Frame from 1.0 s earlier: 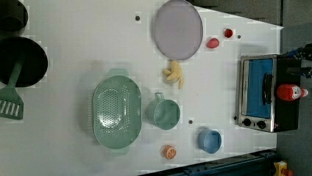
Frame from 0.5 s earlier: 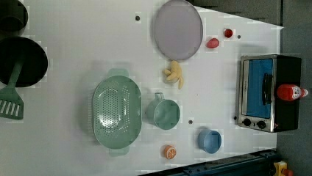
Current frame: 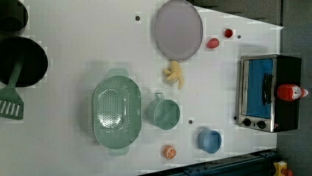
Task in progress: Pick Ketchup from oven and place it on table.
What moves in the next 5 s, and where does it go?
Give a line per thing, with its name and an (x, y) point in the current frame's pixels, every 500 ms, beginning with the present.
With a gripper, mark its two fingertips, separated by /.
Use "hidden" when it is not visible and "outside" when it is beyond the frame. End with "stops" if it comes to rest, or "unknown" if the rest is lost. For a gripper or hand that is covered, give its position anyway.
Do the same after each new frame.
red ketchup bottle: (291, 92) (291, 92) (290, 95) (290, 97) (288, 94) (294, 93) (310, 87) (295, 77) (260, 78) (231, 87) (210, 96)
black robot gripper: outside (307, 84)/(309, 106) (302, 86)/(304, 107) (296, 88)/(299, 108) (293, 85)/(294, 104) (298, 85)/(298, 103) outside outside (240, 67)/(258, 82) (223, 78)/(239, 91) (204, 89)/(218, 102)

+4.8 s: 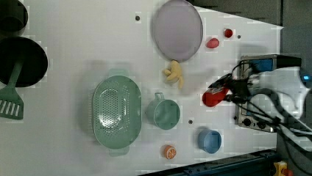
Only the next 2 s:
red ketchup bottle: (216, 93) (202, 100) (201, 95) (203, 98) (203, 98)
black robot gripper: (210, 87)/(224, 99) (197, 90)/(210, 105) (219, 66)/(231, 83) (281, 44)/(288, 67) (303, 51)/(310, 73)

